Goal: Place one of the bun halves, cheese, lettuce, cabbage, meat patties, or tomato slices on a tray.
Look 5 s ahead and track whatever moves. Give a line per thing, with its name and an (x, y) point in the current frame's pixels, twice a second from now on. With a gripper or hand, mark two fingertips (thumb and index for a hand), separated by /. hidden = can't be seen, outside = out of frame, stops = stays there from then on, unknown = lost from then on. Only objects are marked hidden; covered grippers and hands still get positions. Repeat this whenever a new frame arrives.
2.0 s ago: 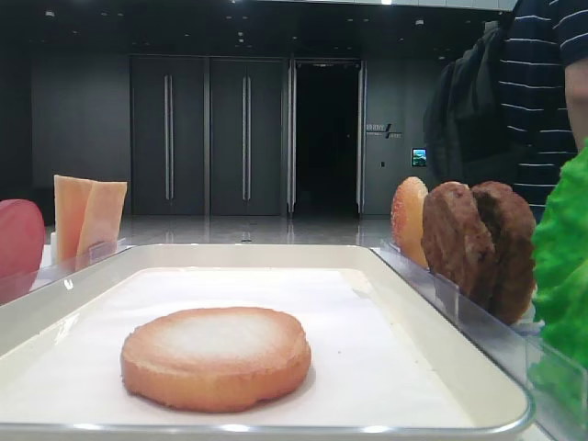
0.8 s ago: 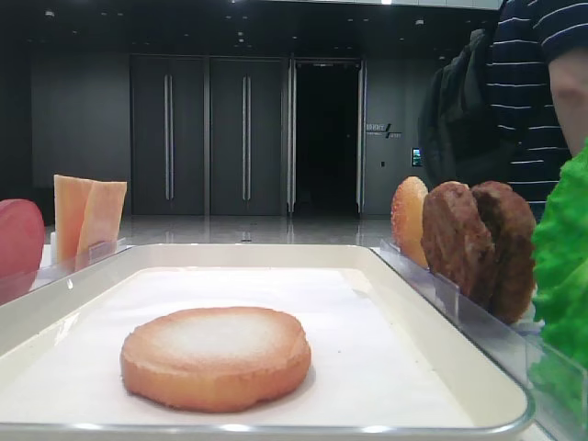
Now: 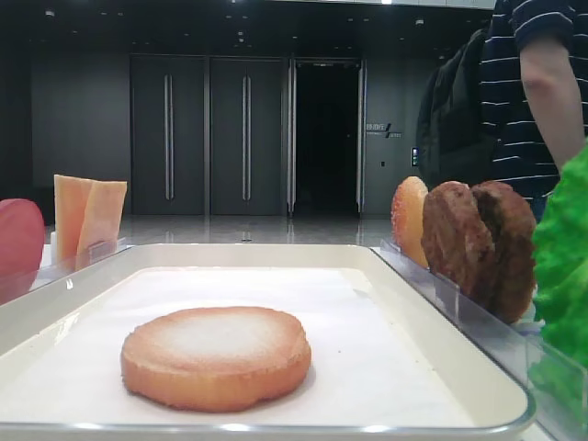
green lettuce leaf: (574, 255) (574, 255) (574, 255) (574, 255) (574, 255) (573, 250) (559, 215) (474, 104) (277, 57) (138, 130) (122, 209)
bystander's hand: outside outside (554, 161)/(541, 170) (401, 174)/(390, 182) outside outside outside outside (561, 216)/(573, 220) (551, 203)/(552, 193) (559, 203)/(570, 208)
robot's right gripper: outside outside outside (572, 136)/outside (563, 172)/outside outside outside outside outside (149, 49)/(155, 55) (146, 147)/(151, 152)

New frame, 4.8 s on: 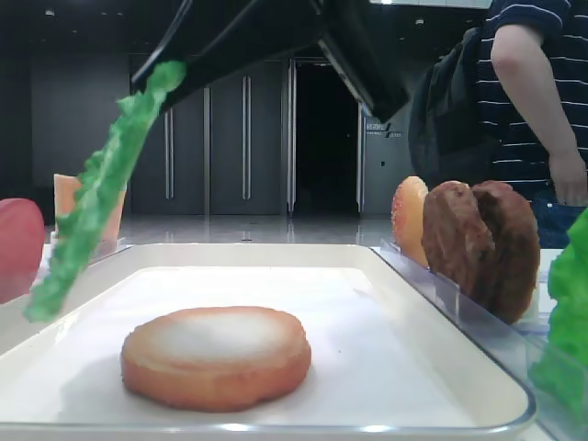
green lettuce leaf: (104, 191) (149, 236) (175, 266) (191, 288) (205, 309) (217, 328) (220, 336) stops
bystander's hand: (560, 202)/(570, 206) (558, 205)/(571, 211) (554, 204)/(568, 210) (560, 201)/(573, 207) outside outside outside (548, 210)/(560, 220) outside outside outside
robot's right gripper: (131, 118)/(137, 123) (174, 178)/(178, 182) (200, 196)/(204, 200) (227, 225)/(232, 228) (218, 220)/(263, 252) (213, 205)/(290, 256) (319, 111)/(386, 158) (568, 133)/outside outside outside outside

